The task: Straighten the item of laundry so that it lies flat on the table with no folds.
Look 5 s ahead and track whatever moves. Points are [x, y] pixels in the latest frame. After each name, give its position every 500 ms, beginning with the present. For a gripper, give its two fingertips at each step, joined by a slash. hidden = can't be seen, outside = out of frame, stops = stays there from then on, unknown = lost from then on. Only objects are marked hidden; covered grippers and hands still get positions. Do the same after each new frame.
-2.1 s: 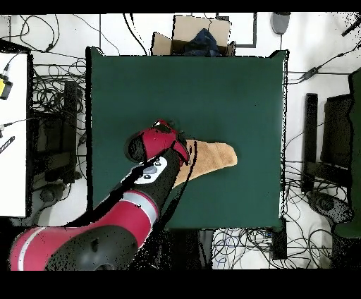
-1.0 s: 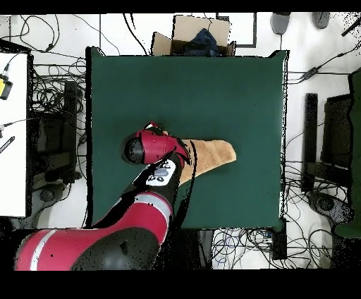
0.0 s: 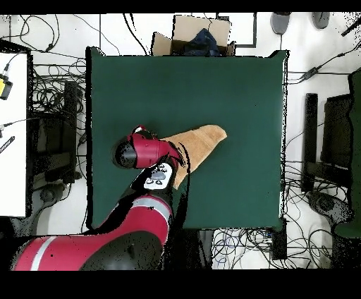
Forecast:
tan towel: [185, 151] [177, 148] [165, 143] [157, 139] [158, 136] [162, 128] [158, 118] [155, 105] [162, 88] [171, 74] [150, 74]
black two-finger gripper: [151, 142]/[153, 140] [140, 145]/[143, 143] [129, 143]/[132, 142] [124, 139]/[126, 137] [129, 133]/[132, 131] [141, 121]/[144, 119] [143, 106]/[146, 104] [143, 85]/[146, 83] [147, 60]/[150, 60] [144, 45]/[148, 46] [129, 52]/[133, 52]

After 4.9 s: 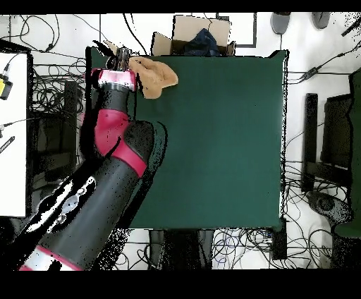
tan towel: [151, 74] [146, 75] [167, 95] [174, 103] [172, 102] [170, 100] [169, 101] [169, 103] [169, 106] stops
black two-finger gripper: [122, 49]/[126, 49] [157, 68]/[161, 68] [202, 95]/[206, 95] [207, 110]/[211, 109] [193, 105]/[197, 105] [184, 103]/[188, 102] [182, 110]/[186, 110] [181, 116]/[185, 116] [179, 121]/[189, 120] [177, 125]/[195, 124] [178, 126]/[197, 125]

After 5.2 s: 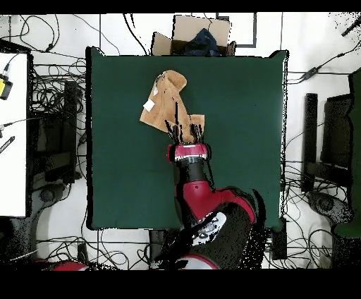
black two-finger gripper: [179, 126]/[197, 125] [186, 115]/[204, 118] [186, 101]/[204, 107] [171, 85]/[189, 90] [160, 78]/[179, 82] [152, 70]/[170, 74] [133, 62]/[152, 66] [127, 60]/[146, 65] [140, 66]/[157, 72] [149, 72]/[166, 79] [153, 78]/[169, 86]

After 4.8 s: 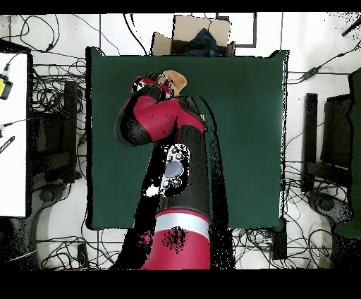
tan towel: [169, 107] [169, 107] [169, 107] [169, 107] [169, 107] [169, 108] [169, 108] [169, 109] [166, 112] [155, 121] [148, 124]
black two-finger gripper: [152, 74]/[168, 82] [155, 82]/[170, 90] [156, 89]/[171, 97] [155, 96]/[169, 104] [150, 105]/[162, 112] [144, 110]/[156, 118] [143, 114]/[152, 120] [144, 115]/[148, 118] [136, 115]/[139, 117] [117, 118]/[120, 120] [105, 121]/[111, 125]

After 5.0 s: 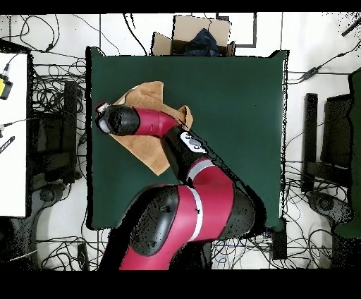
black two-finger gripper: [105, 121]/[111, 125] [96, 133]/[108, 138] [90, 153]/[103, 149] [89, 164]/[102, 156] [97, 157]/[110, 148] [113, 144]/[127, 135] [135, 135]/[148, 127] [149, 131]/[163, 123] [157, 136]/[171, 128] [161, 143]/[173, 134] [161, 145]/[174, 136]

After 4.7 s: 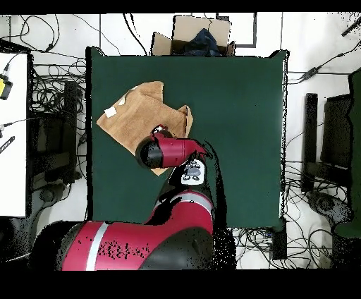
black two-finger gripper: [161, 145]/[174, 136] [161, 146]/[174, 137] [162, 146]/[174, 137] [162, 148]/[174, 139] [159, 153]/[171, 144] [143, 167]/[155, 158] [122, 185]/[134, 176] [119, 187]/[132, 179] [126, 172]/[140, 164] [137, 149]/[151, 142] [156, 130]/[170, 123]

